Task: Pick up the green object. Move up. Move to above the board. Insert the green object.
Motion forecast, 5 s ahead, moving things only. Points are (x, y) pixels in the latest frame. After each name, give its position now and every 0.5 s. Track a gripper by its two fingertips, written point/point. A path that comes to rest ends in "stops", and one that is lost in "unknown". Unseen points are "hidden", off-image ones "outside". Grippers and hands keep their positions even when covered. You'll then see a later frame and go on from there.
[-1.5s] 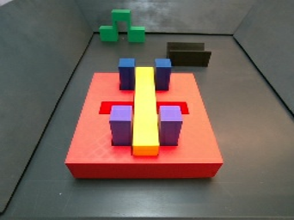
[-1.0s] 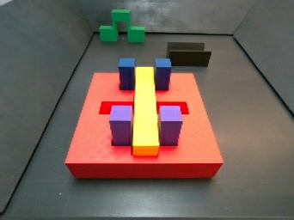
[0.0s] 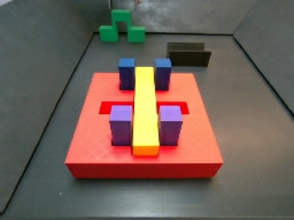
green arch-shaped block: (122, 27) (122, 27) (122, 27) (122, 27) (122, 27) (122, 26) (121, 24) (122, 22) (122, 19) (123, 17) hidden
gripper: (135, 10)/(111, 8) (133, 13)/(109, 10) (132, 16)/(109, 13) (132, 19)/(109, 16) (131, 19)/(108, 17) (131, 21)/(108, 18) (126, 17)/(115, 17) (126, 18)/(115, 17) (126, 17)/(115, 16) (127, 4)/(115, 3) outside

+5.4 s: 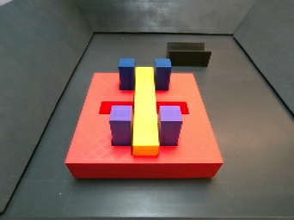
green arch-shaped block: hidden hidden hidden hidden (161, 8) (161, 32) (155, 61) (151, 67) (144, 68) (143, 76) (142, 80)
gripper: outside outside outside outside outside (174, 18)/(147, 17) (165, 52)/(141, 53) (162, 54)/(138, 55) (155, 56)/(131, 57) (152, 62)/(128, 64) (152, 67)/(129, 69)

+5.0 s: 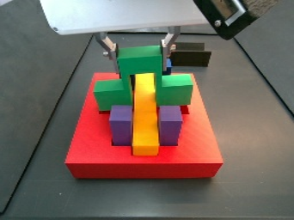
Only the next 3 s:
green arch-shaped block: (142, 80) (142, 83) (144, 84) (145, 85) (143, 89) (142, 96) (143, 103)
gripper: (152, 67)/(129, 69) (151, 72)/(128, 74) (154, 72)/(131, 73) (155, 73)/(132, 74) (153, 77)/(130, 78) (152, 85)/(130, 86) (153, 97)/(132, 98)

